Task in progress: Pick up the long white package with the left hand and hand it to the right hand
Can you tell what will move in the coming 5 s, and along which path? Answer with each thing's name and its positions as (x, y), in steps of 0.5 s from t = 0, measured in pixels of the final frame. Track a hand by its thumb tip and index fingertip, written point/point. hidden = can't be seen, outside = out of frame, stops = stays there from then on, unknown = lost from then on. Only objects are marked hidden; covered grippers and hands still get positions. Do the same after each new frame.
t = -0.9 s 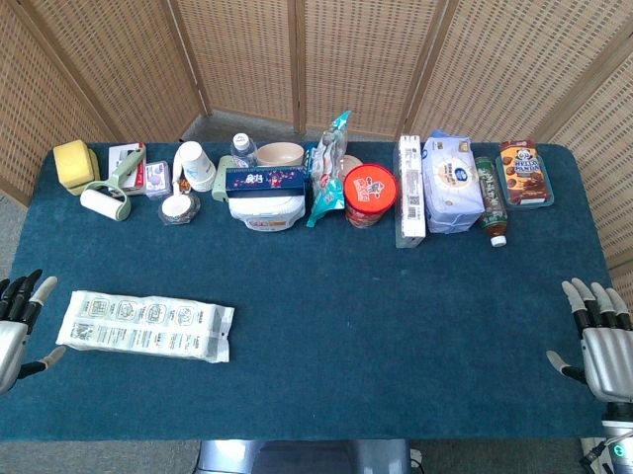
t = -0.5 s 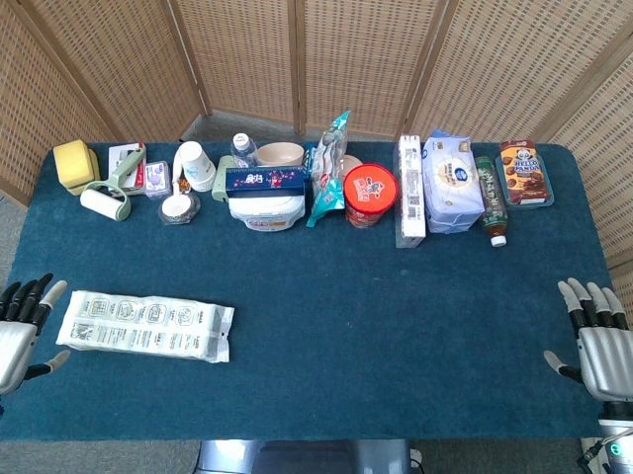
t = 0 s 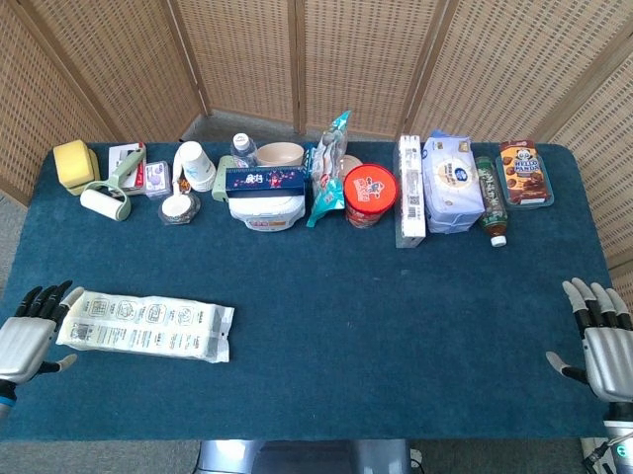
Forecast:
long white package: (146, 326) (146, 326) (148, 326) (155, 321) (218, 325) (287, 330) (331, 331) (352, 328) (356, 328) (360, 328) (363, 330)
left robot hand: (75, 356)/(82, 288) (83, 347)/(89, 282) (93, 346)/(99, 284) (104, 345)/(107, 289) (158, 341)/(170, 285) (223, 333)/(240, 277) (264, 329)/(281, 275) (286, 327)/(302, 273) (294, 325)/(308, 272) (298, 328)/(313, 275) (300, 332)/(316, 278)
right robot hand: (548, 354)/(565, 282) (550, 353)/(567, 282) (549, 353)/(568, 281) (547, 355)/(564, 285) (516, 363)/(520, 292) (474, 371)/(467, 297) (449, 378)/(439, 302) (445, 381)/(433, 304) (440, 391)/(427, 311) (427, 386)/(417, 307) (423, 381)/(416, 311)

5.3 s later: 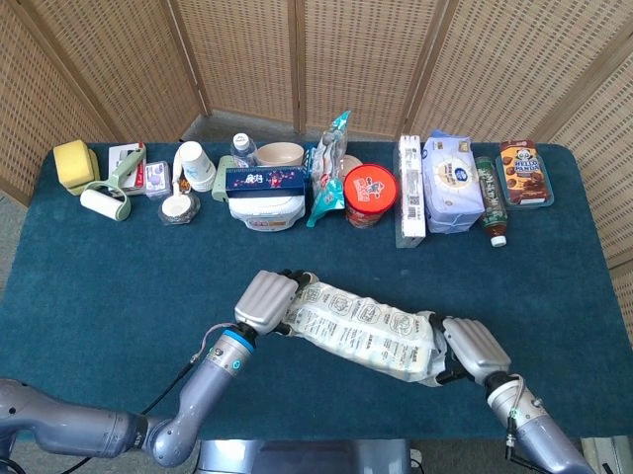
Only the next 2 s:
long white package: (364, 331) (362, 329) (361, 324) (370, 324) (365, 318)
left robot hand: (302, 334)/(318, 279) (293, 335)/(315, 276) (273, 326)/(296, 252) (213, 310)/(230, 235) (141, 308)/(151, 233)
right robot hand: (421, 379)/(416, 315) (423, 378)/(419, 311) (429, 372)/(426, 305) (437, 364)/(434, 299) (437, 359)/(435, 293)

